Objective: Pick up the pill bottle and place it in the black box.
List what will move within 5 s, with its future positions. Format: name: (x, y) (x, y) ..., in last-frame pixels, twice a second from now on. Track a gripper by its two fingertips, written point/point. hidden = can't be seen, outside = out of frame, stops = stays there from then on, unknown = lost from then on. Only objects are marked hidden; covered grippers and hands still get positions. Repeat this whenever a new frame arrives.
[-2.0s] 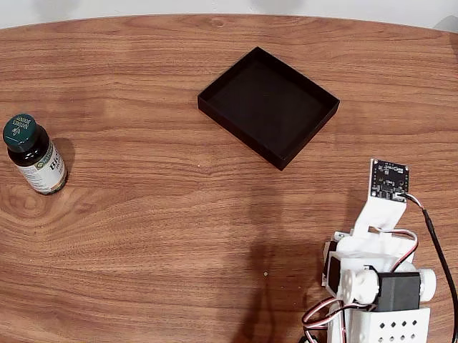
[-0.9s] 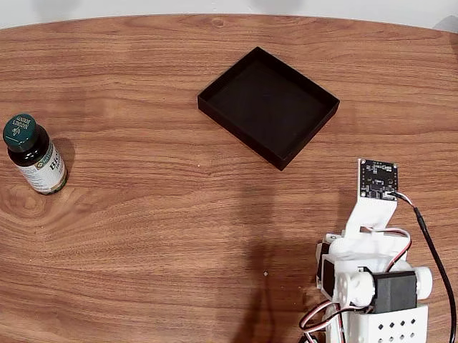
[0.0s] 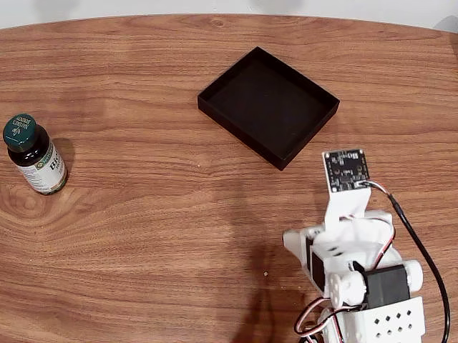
gripper: (364, 36)/(329, 40) (299, 30)/(226, 53) (199, 90)/(111, 150) (168, 102)/(79, 169) (151, 70)/(64, 124) (124, 76)/(46, 127) (131, 125)/(47, 181) (136, 140)/(51, 194) (131, 116)/(48, 162) (117, 104)/(39, 147) (105, 102)/(32, 143)

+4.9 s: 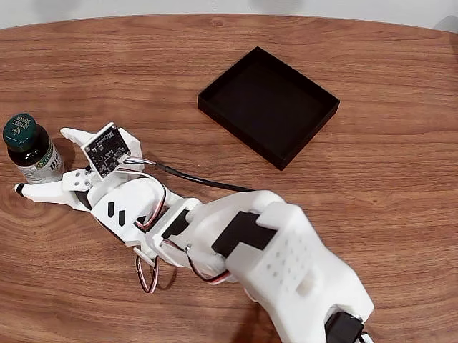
pill bottle with green cap: (37, 155) (37, 155) (37, 155) (37, 155) (37, 155) (37, 154) (38, 149) (47, 141) (87, 105) (128, 69) (242, 26)
gripper: (108, 103)/(34, 144) (93, 98)/(26, 138) (86, 96)/(23, 133) (95, 112)/(34, 145) (97, 124)/(41, 154) (95, 119)/(43, 146) (96, 114)/(53, 136) (95, 115)/(54, 136) (120, 73)/(74, 94) (217, 13)/(157, 21) outside

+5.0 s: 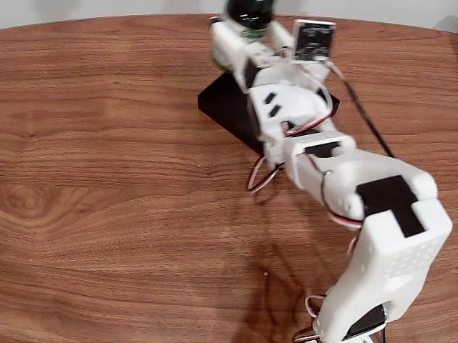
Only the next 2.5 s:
pill bottle with green cap: (242, 26) (288, 39) (285, 54) (284, 60) (283, 66) (282, 71)
gripper: outside outside (356, 8)/outside (352, 25)/(309, 19) (349, 34)/(306, 29) (347, 39)/(304, 34)

